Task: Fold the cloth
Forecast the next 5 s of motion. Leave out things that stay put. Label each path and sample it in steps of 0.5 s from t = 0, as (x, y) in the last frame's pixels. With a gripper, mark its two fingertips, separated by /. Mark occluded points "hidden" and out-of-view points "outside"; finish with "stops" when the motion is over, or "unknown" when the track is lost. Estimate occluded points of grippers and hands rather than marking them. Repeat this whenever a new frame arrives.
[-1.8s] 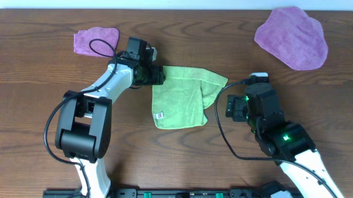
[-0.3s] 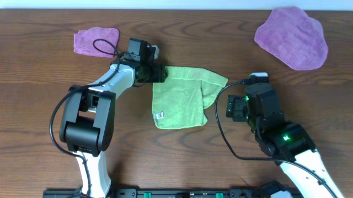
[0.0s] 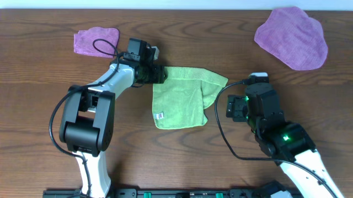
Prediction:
green cloth: (184, 95) (184, 95) (184, 94) (179, 92) (175, 91) (171, 90) (167, 89) stops
robot's left gripper: (154, 76)/(167, 76) (159, 76)/(163, 76) (162, 67)/(162, 66) (150, 61)/(150, 61) (148, 60)/(148, 60) (135, 56)/(136, 56) (133, 59)/(134, 59) (142, 62)/(142, 62) stops
robot's right gripper: (230, 97)/(255, 97) (230, 97)/(255, 97) (229, 97)/(254, 97) (227, 101)/(239, 99) (208, 93)/(208, 93) (201, 91)/(201, 91) (194, 91)/(194, 91) (184, 82)/(184, 82) (183, 76)/(183, 76) (189, 71)/(189, 71) (186, 68)/(186, 68)

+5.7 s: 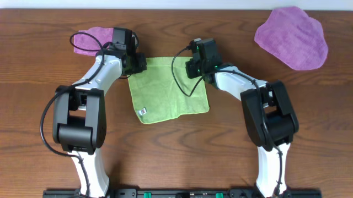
robot's left gripper: (141, 65)/(142, 65) (146, 67)/(146, 67) (136, 62)/(137, 62) (116, 65)/(139, 63) (124, 74)/(147, 71) (136, 91)/(159, 90) (138, 101)/(159, 101) (136, 111)/(160, 107) (148, 108)/(149, 108) (152, 115)/(153, 115) (138, 120)/(139, 120)
robot's right gripper: (191, 63)/(191, 63) (198, 50)/(198, 50) (199, 50)/(199, 50) (198, 55)/(198, 55) (204, 54)/(204, 54) (227, 69)/(227, 69) (216, 91)/(216, 91) (204, 103)/(204, 103) (204, 104)/(204, 104) (206, 110)/(206, 110) (228, 118)/(228, 118)

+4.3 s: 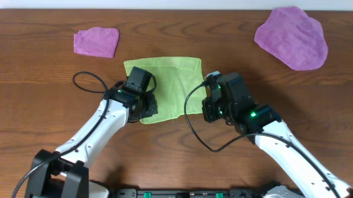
green cloth: (167, 88) (167, 88) (167, 88) (167, 88) (167, 88) (167, 88) (167, 88) (167, 88) (167, 90) (166, 92) (164, 96)
robot's left gripper: (150, 110)/(150, 110) (146, 114)/(147, 114) (131, 131)/(132, 131) (147, 119)/(148, 119) (149, 118)/(150, 118) (150, 120)/(150, 120) (147, 117)/(147, 117) (146, 118)/(147, 118) (145, 120)/(146, 120) (143, 122)/(144, 122) (137, 122)/(137, 122)
robot's right gripper: (203, 103)/(203, 103) (218, 113)/(218, 113) (227, 121)/(227, 121) (201, 112)/(201, 112) (193, 106)/(193, 106) (195, 106)/(195, 106) (198, 106)/(198, 106) (199, 108)/(199, 108) (200, 109)/(200, 109) (202, 115)/(202, 115) (187, 126)/(187, 126)

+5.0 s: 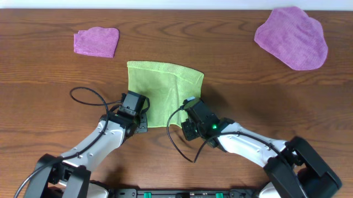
green cloth: (164, 96) (166, 97) (169, 98) (173, 100) (176, 102) stops
robot's left gripper: (137, 122)/(137, 122) (137, 124)/(137, 124) (139, 125)/(140, 125) (142, 125)/(142, 125) (145, 112)/(146, 112) (146, 111)/(146, 111) (148, 98)/(148, 98) (153, 87)/(154, 87) (153, 80)/(153, 80) stops
robot's right gripper: (187, 126)/(187, 126) (194, 129)/(194, 129) (202, 126)/(202, 126) (207, 127)/(207, 127) (213, 129)/(213, 129) (211, 118)/(211, 118) (210, 100)/(210, 100) (198, 87)/(198, 87) (195, 84)/(195, 84) (192, 83)/(192, 83) (192, 81)/(192, 81)

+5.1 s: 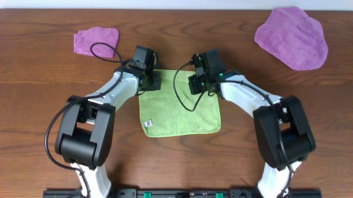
green cloth: (179, 103) (179, 103) (179, 103) (179, 102) (180, 102) (180, 102) (182, 102) (190, 101) stops
robot's left gripper: (154, 82)/(155, 82) (155, 84)/(155, 84) (160, 86)/(160, 86) (160, 87)/(160, 87) (160, 87)/(160, 87) (160, 87)/(161, 87) (164, 90)/(164, 90) (169, 93)/(169, 93) stops
robot's right gripper: (192, 84)/(192, 84) (191, 84)/(191, 84) (191, 83)/(191, 83) (190, 81)/(190, 81) (194, 79)/(194, 79) (191, 82)/(191, 82) (192, 79)/(192, 79) (208, 69)/(208, 69) (217, 68)/(217, 68) (215, 73)/(215, 73) (211, 82)/(215, 81)

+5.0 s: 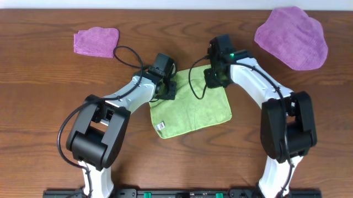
robot's left gripper: (169, 93)/(170, 93) (169, 92)/(170, 92) (169, 92)/(170, 92) (169, 92)/(170, 92) (169, 92)/(170, 92) (170, 92)/(170, 92) (170, 92)/(170, 92) (170, 92)/(170, 92) (177, 96)/(177, 96) (177, 95)/(177, 95) (163, 80)/(163, 80)
robot's right gripper: (211, 82)/(215, 81) (205, 79)/(209, 77) (218, 79)/(222, 75) (211, 84)/(215, 78) (208, 81)/(211, 75) (208, 78)/(211, 72) (208, 68)/(211, 62) (208, 60)/(208, 60) (206, 53)/(206, 53) (210, 53)/(210, 53) (211, 54)/(211, 54)

